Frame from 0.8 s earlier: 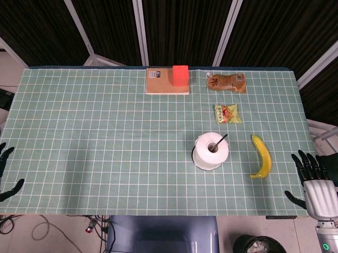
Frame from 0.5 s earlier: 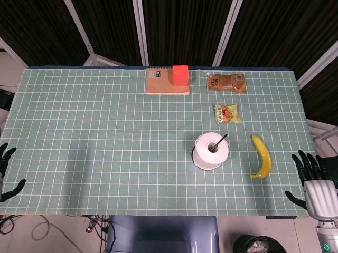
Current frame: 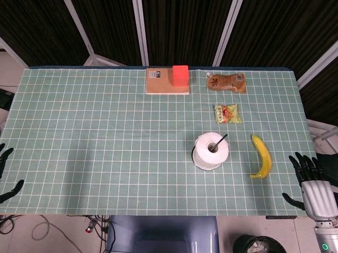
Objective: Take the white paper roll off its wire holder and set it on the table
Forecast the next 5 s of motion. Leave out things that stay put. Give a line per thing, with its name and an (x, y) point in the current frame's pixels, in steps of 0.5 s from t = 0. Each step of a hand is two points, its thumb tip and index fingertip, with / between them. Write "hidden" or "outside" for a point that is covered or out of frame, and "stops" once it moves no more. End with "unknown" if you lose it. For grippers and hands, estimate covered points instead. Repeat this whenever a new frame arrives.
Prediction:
white paper roll: (211, 151) (211, 151) (211, 151) (211, 151) (211, 151) (210, 149) (210, 146) (213, 138) (236, 111) (290, 76) (295, 112)
black wire holder: (210, 152) (210, 152) (210, 152) (210, 152) (210, 152) (209, 151) (208, 148) (208, 147) stops
right robot hand: (283, 193)/(289, 156) (265, 196)/(274, 157) (234, 175)/(247, 140) (216, 172)/(229, 140) (207, 168)/(224, 138) (204, 163)/(221, 134) (204, 158)/(221, 131) (208, 152)/(228, 124) (227, 132)/(257, 94) (273, 102)/(322, 59) (283, 129)/(321, 102)

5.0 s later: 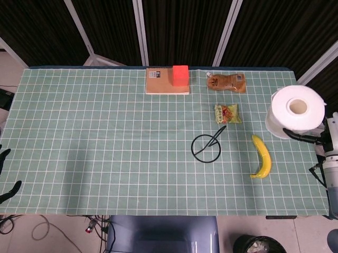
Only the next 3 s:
white paper roll: (295, 112) (260, 162) (221, 170) (200, 176) (195, 180) (196, 183) (199, 183)
right robot hand: (283, 129)/(321, 102) (254, 178)/(275, 147) (217, 186)/(233, 154) (197, 191)/(211, 160) (192, 197)/(202, 163) (204, 201)/(211, 162) (221, 203)/(227, 160)

